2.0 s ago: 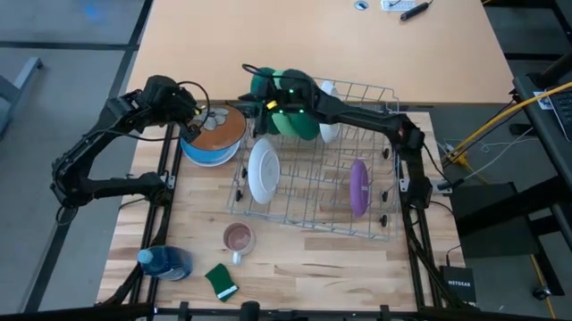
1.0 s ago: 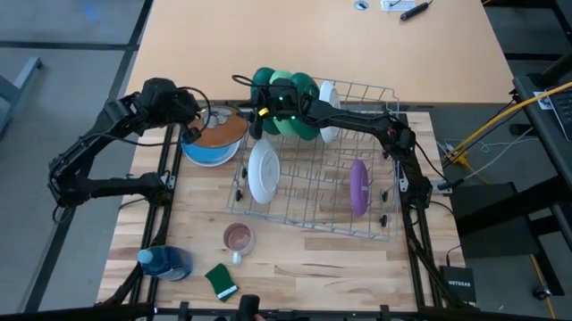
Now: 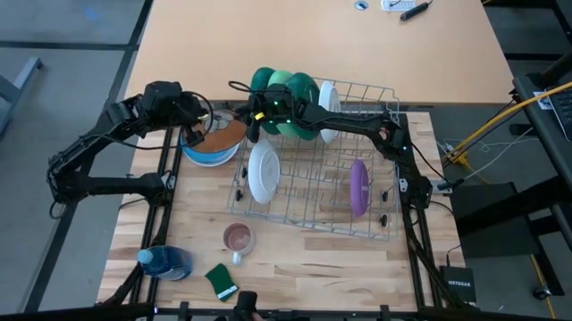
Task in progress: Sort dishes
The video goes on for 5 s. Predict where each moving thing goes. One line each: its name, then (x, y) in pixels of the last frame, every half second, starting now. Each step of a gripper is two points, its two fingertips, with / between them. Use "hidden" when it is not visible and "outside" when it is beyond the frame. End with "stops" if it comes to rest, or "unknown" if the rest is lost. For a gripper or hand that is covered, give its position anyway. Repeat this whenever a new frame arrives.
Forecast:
brown plate with flower pattern: (214, 131) (215, 128) (215, 124) (216, 120) (222, 114) (229, 107) (242, 101) (256, 105) (267, 107) (274, 107) (276, 110)
robot's left gripper: (207, 112)/(207, 112) (207, 112)/(207, 112) (204, 103)/(207, 108) (199, 87)/(206, 96) (172, 75)/(181, 84) (163, 87)/(172, 95) (188, 118)/(190, 128) (218, 131)/(216, 142) (229, 140)/(226, 151) (247, 140)/(243, 149) (259, 128)/(254, 137)
robot's right gripper: (234, 116)/(237, 109) (233, 112)/(234, 110) (233, 108)/(233, 108) (231, 100)/(232, 99) (233, 91)/(233, 90) (242, 84)/(242, 83) (259, 73)/(260, 72) (271, 80)/(271, 80) (285, 79)/(285, 79) (291, 85)/(292, 85) (292, 86)/(292, 86)

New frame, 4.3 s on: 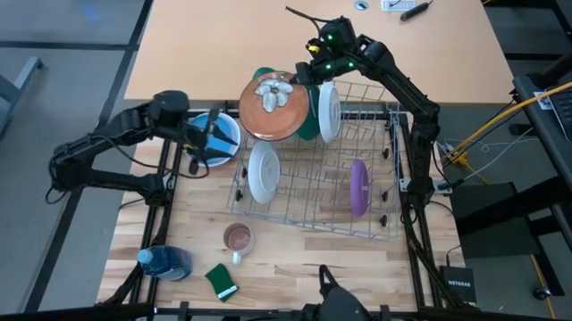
brown plate with flower pattern: (273, 105) (275, 109) (276, 112) (279, 112) (281, 109) (281, 110) (281, 113) (281, 116) (278, 114) (269, 104) (266, 118)
robot's left gripper: (237, 145)/(233, 155) (255, 132)/(251, 142) (260, 124)/(257, 132) (258, 124)/(257, 127) (259, 122)/(259, 122) (259, 126)/(259, 126) (259, 128)/(259, 128) (259, 129)/(259, 129) (258, 129)/(258, 129) (252, 124)/(252, 124) (247, 134)/(247, 134)
robot's right gripper: (290, 82)/(290, 82) (292, 86)/(292, 86) (291, 88)/(292, 88) (292, 92)/(293, 92) (295, 90)/(297, 90) (296, 92)/(298, 92) (295, 96)/(297, 95) (292, 96)/(297, 94) (291, 90)/(296, 86) (312, 59)/(316, 52) (325, 63)/(330, 55)

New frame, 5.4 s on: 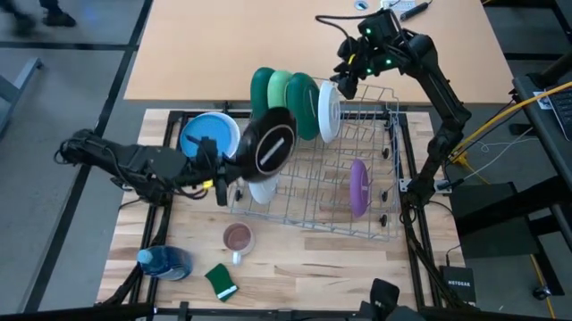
brown plate with flower pattern: (267, 144) (276, 161) (282, 173) (282, 169) (282, 169) (283, 171) stops
robot's left gripper: (253, 164)/(253, 164) (272, 186)/(272, 186) (276, 189)/(276, 189) (276, 182)/(276, 182) (279, 183)/(279, 183) (282, 183)/(282, 183) (282, 183)/(282, 183) (280, 182)/(283, 184) (276, 181)/(283, 186) (263, 173)/(269, 178) (220, 161)/(227, 169)
robot's right gripper: (330, 80)/(334, 72) (328, 96)/(330, 88) (337, 113)/(338, 104) (362, 127)/(362, 116) (372, 146)/(372, 134) (364, 172)/(364, 164) (360, 183)/(360, 175) stops

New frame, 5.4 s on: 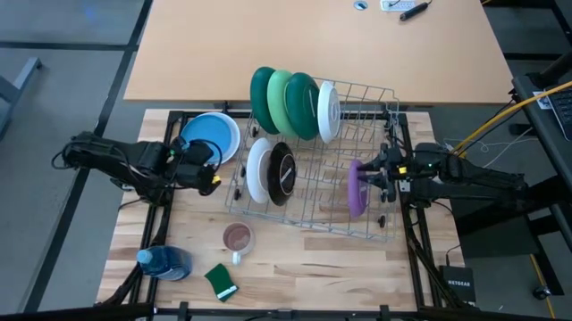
blue plate: (206, 139) (206, 139) (206, 139) (206, 139) (206, 139) (206, 138) (205, 136) (213, 133) (210, 124) (219, 110) (259, 129)
robot's left gripper: (207, 156)/(214, 164) (206, 158)/(213, 165) (207, 157)/(214, 163) (211, 152)/(218, 158) (211, 154)/(218, 160) (212, 154)/(218, 160) (215, 154)/(217, 157) (223, 148)/(223, 148) (223, 135)/(223, 135) (221, 121)/(221, 121) (242, 138)/(242, 138)

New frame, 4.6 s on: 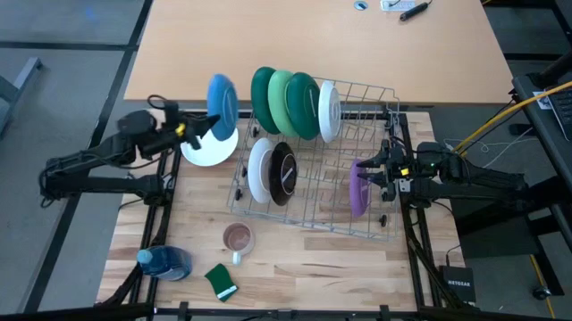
blue plate: (222, 107) (268, 135) (301, 171) (298, 172) (297, 174) (297, 176) (290, 186) stops
robot's left gripper: (221, 117)/(221, 117) (256, 149)/(256, 149) (293, 180)/(293, 180) (293, 178)/(293, 178) (296, 178)/(296, 178) (295, 170)/(296, 171) (295, 170)/(296, 171) (297, 174)/(298, 175) (296, 174)/(299, 179) (298, 185)/(301, 191) (300, 187)/(300, 187)
robot's right gripper: (356, 176)/(356, 167) (356, 175)/(356, 167) (356, 176)/(356, 167) (356, 176)/(356, 167) (356, 176)/(356, 167) (356, 176)/(356, 167) (356, 177)/(355, 169) (355, 178)/(354, 170) (354, 188)/(352, 179) (347, 189)/(346, 181) (347, 190)/(346, 181)

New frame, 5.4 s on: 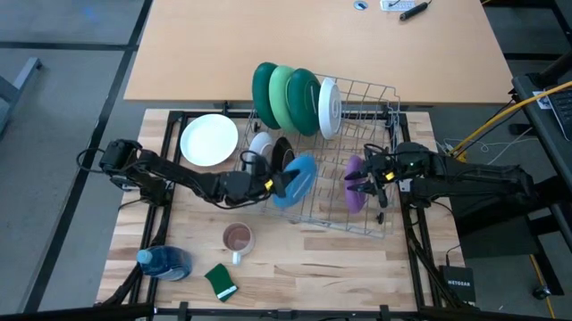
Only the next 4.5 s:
blue plate: (294, 181) (303, 164) stops
robot's left gripper: (299, 172)/(300, 172) (306, 151)/(306, 151) (303, 147)/(304, 147) (302, 145)/(306, 146) (303, 147)/(308, 150) (304, 150)/(309, 155) (301, 157)/(306, 164) (295, 160)/(299, 167) stops

